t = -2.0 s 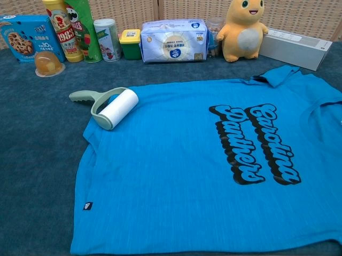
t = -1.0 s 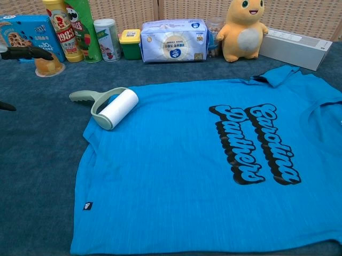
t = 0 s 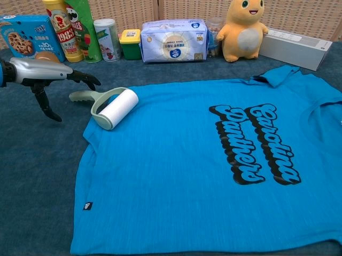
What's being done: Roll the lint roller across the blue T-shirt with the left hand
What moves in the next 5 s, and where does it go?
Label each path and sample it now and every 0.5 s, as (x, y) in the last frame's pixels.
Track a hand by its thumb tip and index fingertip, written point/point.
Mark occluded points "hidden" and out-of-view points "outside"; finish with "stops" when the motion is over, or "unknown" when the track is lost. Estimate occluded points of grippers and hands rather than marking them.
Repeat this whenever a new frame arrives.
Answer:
green and white lint roller: (108, 106) (105, 108) (103, 109) (100, 106) (101, 103) (103, 106) (103, 103) (102, 99) (100, 97) (104, 91) (111, 94)
left robot hand: (61, 121)/(100, 84) (68, 122)/(94, 95) (75, 124)/(95, 97) (78, 122)/(91, 97) (86, 112)/(90, 93) (88, 104)/(91, 93) (85, 98)/(90, 89) (85, 93)/(90, 85) (85, 92)/(88, 83) (90, 86)/(91, 76) (98, 88)/(99, 78)

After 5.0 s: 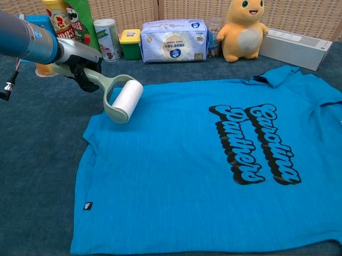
green and white lint roller: (111, 94) (123, 105) (135, 106) (150, 108) (167, 110) (184, 112) (202, 115) (207, 116) (187, 113) (156, 108) (133, 104)
left robot hand: (98, 88)/(99, 78) (111, 98)/(112, 89) (122, 99)/(123, 90) (137, 101)/(138, 92) (152, 103)/(154, 94) (169, 106)/(171, 96) (185, 108)/(188, 98) (190, 110)/(193, 99) (170, 107)/(173, 96) (141, 104)/(144, 93) (118, 101)/(121, 91)

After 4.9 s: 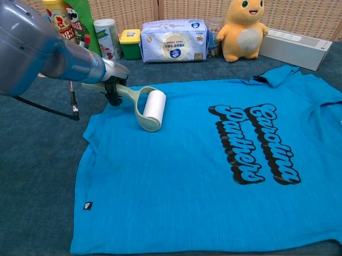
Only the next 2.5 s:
green and white lint roller: (136, 105) (121, 102) (114, 110) (111, 113) stops
left robot hand: (121, 102)/(123, 91) (108, 98)/(111, 89) (95, 122)/(107, 99) (87, 110)/(111, 76) outside outside

